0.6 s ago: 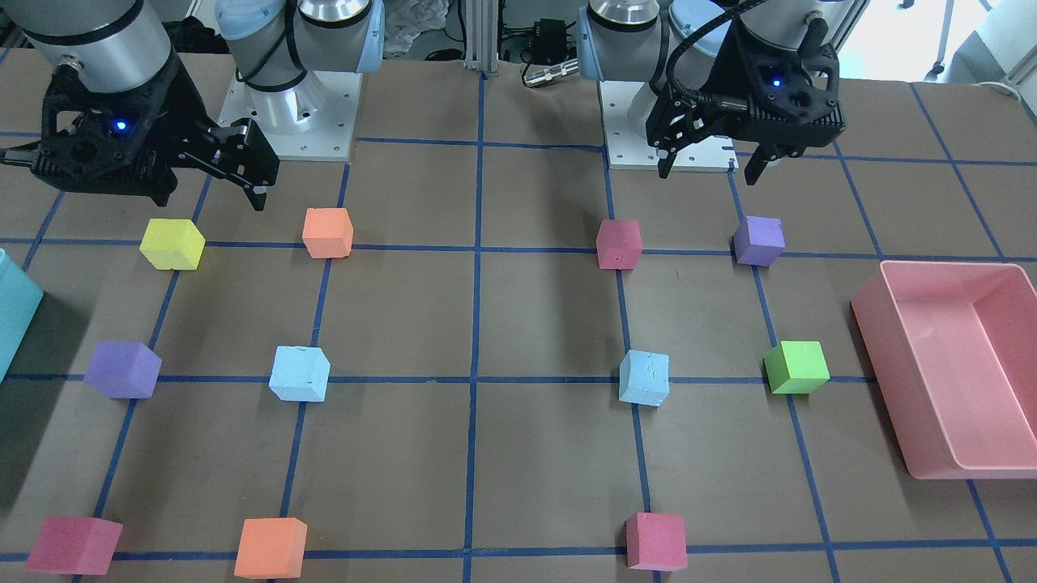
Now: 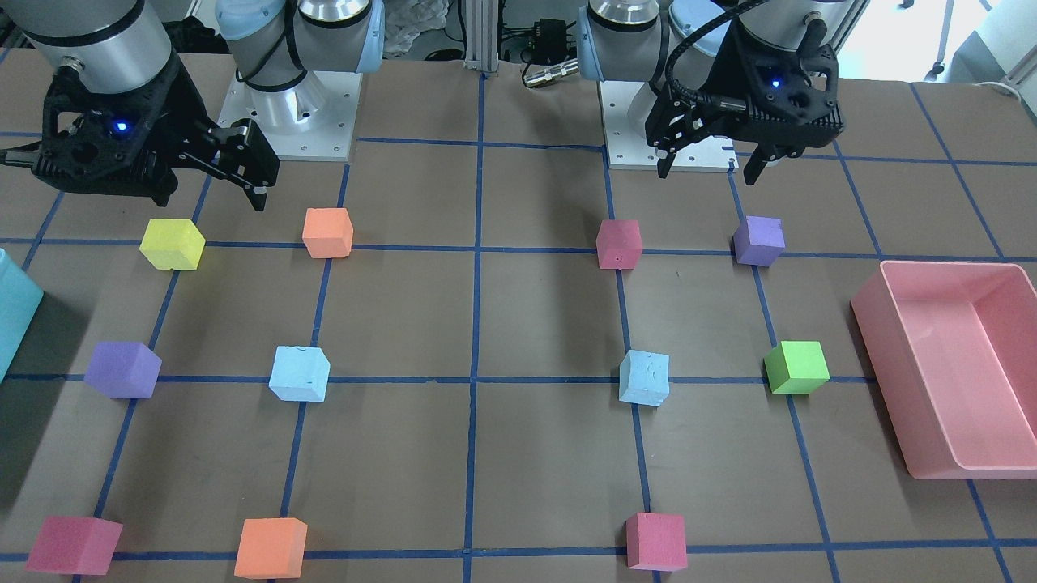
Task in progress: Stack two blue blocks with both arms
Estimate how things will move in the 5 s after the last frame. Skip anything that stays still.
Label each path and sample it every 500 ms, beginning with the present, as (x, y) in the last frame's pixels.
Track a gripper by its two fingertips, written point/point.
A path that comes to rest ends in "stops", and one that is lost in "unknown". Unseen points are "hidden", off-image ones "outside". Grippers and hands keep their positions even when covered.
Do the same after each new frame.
light blue block: (300, 374) (300, 374) (300, 374) (300, 374) (300, 374) (300, 374) (297, 381) (299, 401) (369, 473) (417, 504) (454, 520)
robot's left gripper: (742, 182)/(663, 176) (734, 185)/(658, 178) (718, 250)/(646, 244) (692, 332)/(628, 325) (684, 359)/(623, 353) (675, 368)/(617, 362) (670, 371)/(613, 365) (668, 381)/(612, 375) (661, 380)/(616, 376) (657, 381)/(624, 378) (662, 388)/(626, 385)
robot's right gripper: (260, 206)/(171, 201) (262, 210)/(174, 205) (282, 246)/(203, 241) (307, 321)/(238, 317) (321, 341)/(258, 339) (327, 355)/(266, 353) (322, 373)/(272, 373) (313, 393)/(273, 394) (381, 458)/(337, 459) (458, 512)/(418, 510) (475, 514)/(437, 511)

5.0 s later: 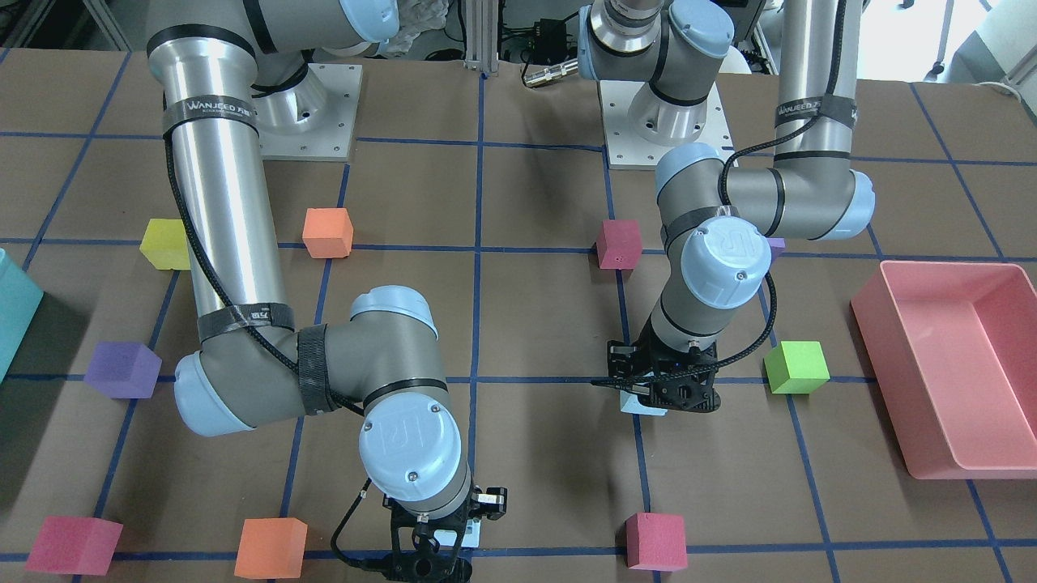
light blue block: (643, 389) (645, 395) (648, 400) (614, 422) (572, 448) (529, 473) (505, 489) (488, 501) (474, 510) stops
robot's left gripper: (661, 388)/(626, 385) (670, 393)/(635, 390) (669, 397)/(632, 395) (655, 402)/(617, 401) (631, 416)/(592, 416) (560, 457)/(519, 458) (507, 491)/(466, 493) (500, 501)/(460, 504) (496, 501)/(457, 503) (492, 506)/(453, 508) (507, 506)/(437, 509)
robot's right gripper: (474, 514)/(436, 511) (481, 511)/(443, 509) (498, 513)/(446, 511) (494, 501)/(425, 498) (383, 442)/(304, 437) (298, 307)/(219, 303) (295, 235)/(219, 230) (307, 225)/(230, 223) (303, 217)/(226, 214) stops

